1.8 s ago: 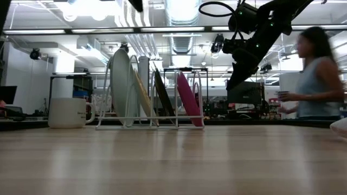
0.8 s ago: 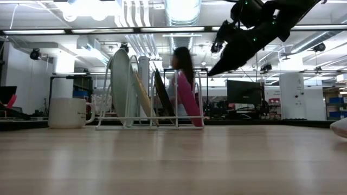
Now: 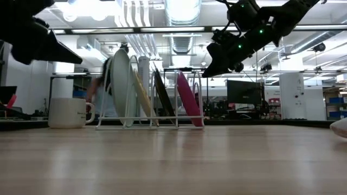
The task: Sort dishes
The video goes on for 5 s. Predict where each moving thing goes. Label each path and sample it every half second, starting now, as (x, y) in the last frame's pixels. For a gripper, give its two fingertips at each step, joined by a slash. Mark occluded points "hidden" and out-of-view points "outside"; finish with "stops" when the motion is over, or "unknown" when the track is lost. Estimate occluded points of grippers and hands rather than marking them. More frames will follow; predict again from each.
robot's left gripper: (82, 61)/(82, 62) (85, 79)/(86, 80) (91, 79)/(92, 81) (93, 83)/(94, 84) (94, 90)/(95, 91) (96, 97)/(96, 97) (101, 103)/(101, 103) (101, 106)/(101, 106) (102, 111)/(102, 111) (103, 111)/(103, 111) (91, 105)/(91, 105)
robot's right gripper: (202, 77)/(202, 77) (206, 77)/(206, 77) (205, 80)/(205, 80) (205, 83)/(205, 83) (205, 83)/(205, 83) (205, 83)/(205, 83) (205, 83)/(205, 83) (205, 84)/(205, 84) (206, 85)/(206, 85) (206, 85)/(206, 85) (210, 89)/(210, 89)

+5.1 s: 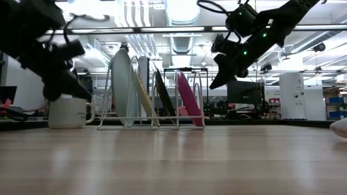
robot's left gripper: (91, 99)/(91, 99) (101, 34)/(101, 34) (80, 29)/(80, 29) (80, 37)/(80, 37) (72, 55)/(72, 55) (76, 69)/(76, 69) (80, 75)/(80, 75) (81, 83)/(81, 83) (81, 89)/(81, 89) stops
robot's right gripper: (210, 89)/(210, 89) (220, 41)/(220, 41) (268, 30)/(268, 30) (275, 46)/(275, 46) stops

